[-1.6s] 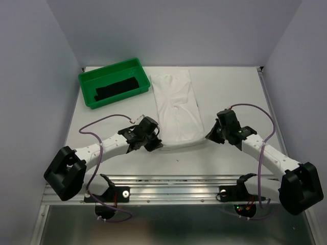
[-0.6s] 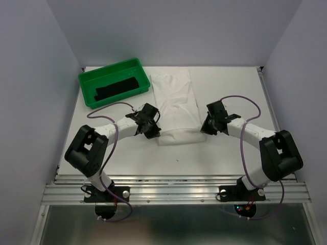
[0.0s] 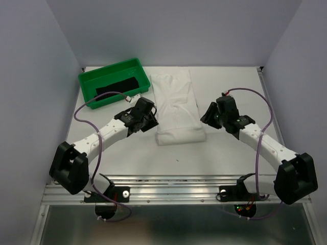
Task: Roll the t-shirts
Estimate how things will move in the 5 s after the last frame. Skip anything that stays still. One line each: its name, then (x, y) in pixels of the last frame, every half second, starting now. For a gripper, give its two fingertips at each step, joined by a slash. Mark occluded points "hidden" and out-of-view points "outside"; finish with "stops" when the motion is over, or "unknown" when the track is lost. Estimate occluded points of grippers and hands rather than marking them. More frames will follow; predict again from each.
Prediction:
white t-shirt: (177, 110) (177, 109) (177, 109) (177, 109) (177, 113) (177, 119) (177, 122) (177, 122) (177, 122) (177, 122) (177, 119)
robot's left gripper: (152, 126)/(157, 124) (169, 134)/(169, 134) (169, 130)/(169, 130) (168, 127)/(168, 127) (166, 138)/(166, 138) (166, 154)/(166, 154) (155, 162)/(164, 159) (159, 165)/(165, 162) (164, 162)/(165, 162) (163, 161)/(163, 161) (162, 154)/(162, 154)
robot's right gripper: (202, 119)/(207, 121) (199, 131)/(199, 131) (199, 128)/(199, 128) (195, 126)/(195, 126) (195, 135)/(195, 135) (203, 149)/(203, 149) (207, 150)/(214, 154) (206, 151)/(212, 154) (208, 153)/(209, 153) (208, 153)/(208, 153) (208, 148)/(208, 148)

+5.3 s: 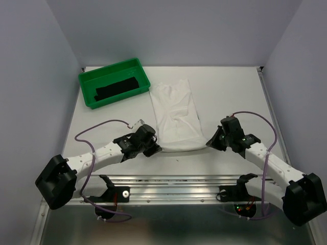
white t-shirt: (177, 117) (177, 115) (177, 114) (177, 113) (177, 113) (177, 112) (177, 112) (177, 115) (177, 126) stops
robot's left gripper: (161, 149)/(161, 149) (159, 139)/(159, 139) (158, 135)/(158, 135) (154, 134)/(159, 131) (160, 128)/(160, 128) (168, 134)/(168, 134) (171, 127)/(171, 127) (169, 132)/(169, 132) (167, 147)/(167, 147) (178, 148)/(178, 148) (172, 155)/(172, 155)
robot's right gripper: (207, 144)/(207, 144) (205, 136)/(205, 136) (203, 129)/(203, 129) (202, 121)/(206, 122) (198, 123)/(198, 123) (197, 130)/(197, 130) (197, 122)/(197, 122) (197, 130)/(197, 130) (199, 143)/(199, 143) (183, 147)/(183, 147) (194, 149)/(194, 149)

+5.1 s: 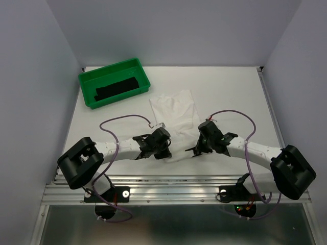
white t-shirt: (178, 126) (178, 126) (178, 126) (179, 127) (179, 127) (179, 127) (179, 127) (179, 125) (178, 122) (178, 118) (178, 116)
robot's left gripper: (171, 155)/(171, 155) (168, 154)/(168, 154) (169, 153)/(169, 153) (158, 151)/(158, 151) (150, 160)/(159, 157) (155, 160)/(159, 158) (158, 159)/(158, 159) (158, 157)/(158, 157) (158, 148)/(158, 148) (158, 140)/(158, 140) (157, 135)/(157, 135)
robot's right gripper: (196, 148)/(196, 148) (205, 146)/(205, 146) (204, 146)/(204, 146) (202, 148)/(203, 149) (200, 146)/(211, 150) (201, 155)/(209, 160) (203, 156)/(203, 156) (204, 154)/(204, 154) (203, 149)/(203, 149) (203, 141)/(203, 141) (203, 135)/(203, 135)

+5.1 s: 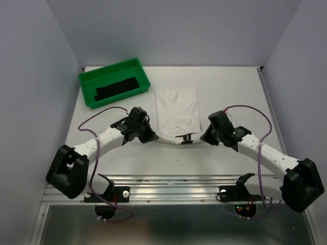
white t-shirt: (178, 116) (178, 121) (178, 126) (177, 126) (177, 126) (177, 126) (177, 126) (179, 128) (185, 134) stops
robot's left gripper: (158, 138)/(158, 138) (155, 149)/(155, 149) (155, 149)/(155, 149) (156, 143)/(156, 143) (154, 147)/(154, 147) (149, 145)/(153, 143) (163, 144)/(163, 144) (160, 151)/(160, 151) (160, 132)/(160, 132) (154, 111)/(154, 111) (141, 131)/(141, 131)
robot's right gripper: (202, 138)/(202, 138) (201, 150)/(201, 150) (201, 152)/(201, 152) (199, 147)/(199, 147) (197, 151)/(198, 152) (197, 140)/(201, 141) (192, 112)/(193, 112) (195, 114)/(196, 114) (206, 137)/(206, 137) (191, 132)/(192, 132) (170, 152)/(171, 152)

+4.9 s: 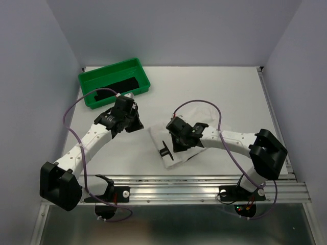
robot's left gripper: (143, 127)/(143, 127) (134, 132)/(134, 132) (123, 127)/(123, 127) (113, 127)/(113, 127) (116, 135)/(121, 132) (129, 147)/(141, 138) (139, 146)/(150, 138) (148, 134)/(154, 131) (150, 132)/(150, 132) stops
robot's right gripper: (174, 150)/(175, 150) (158, 151)/(158, 151) (154, 149)/(160, 147) (149, 154)/(159, 149) (157, 150)/(157, 150) (158, 154)/(158, 154) (156, 154)/(157, 153) (159, 154)/(159, 154) (154, 153)/(167, 147) (155, 160)/(166, 152) (162, 155)/(164, 154)

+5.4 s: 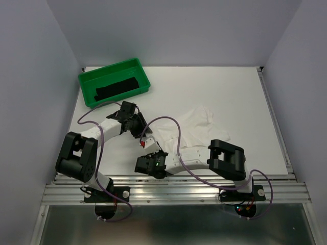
robot's left gripper: (146, 135)/(152, 131) (143, 127)/(152, 122) (144, 127)/(151, 123) (158, 133)/(158, 133) (164, 131)/(164, 131) (168, 130)/(168, 130) (169, 132)/(169, 132) (170, 129)/(170, 129) (167, 127)/(167, 127) (165, 132)/(165, 132) (157, 115)/(157, 115)
robot's right gripper: (164, 157)/(165, 156) (167, 159)/(168, 158) (169, 156)/(170, 156) (171, 157)/(172, 158) (170, 156)/(175, 159) (182, 149)/(191, 152) (181, 154)/(182, 154) (188, 157)/(189, 157) (184, 154)/(185, 154) (184, 158)/(185, 158) (173, 152)/(177, 152)

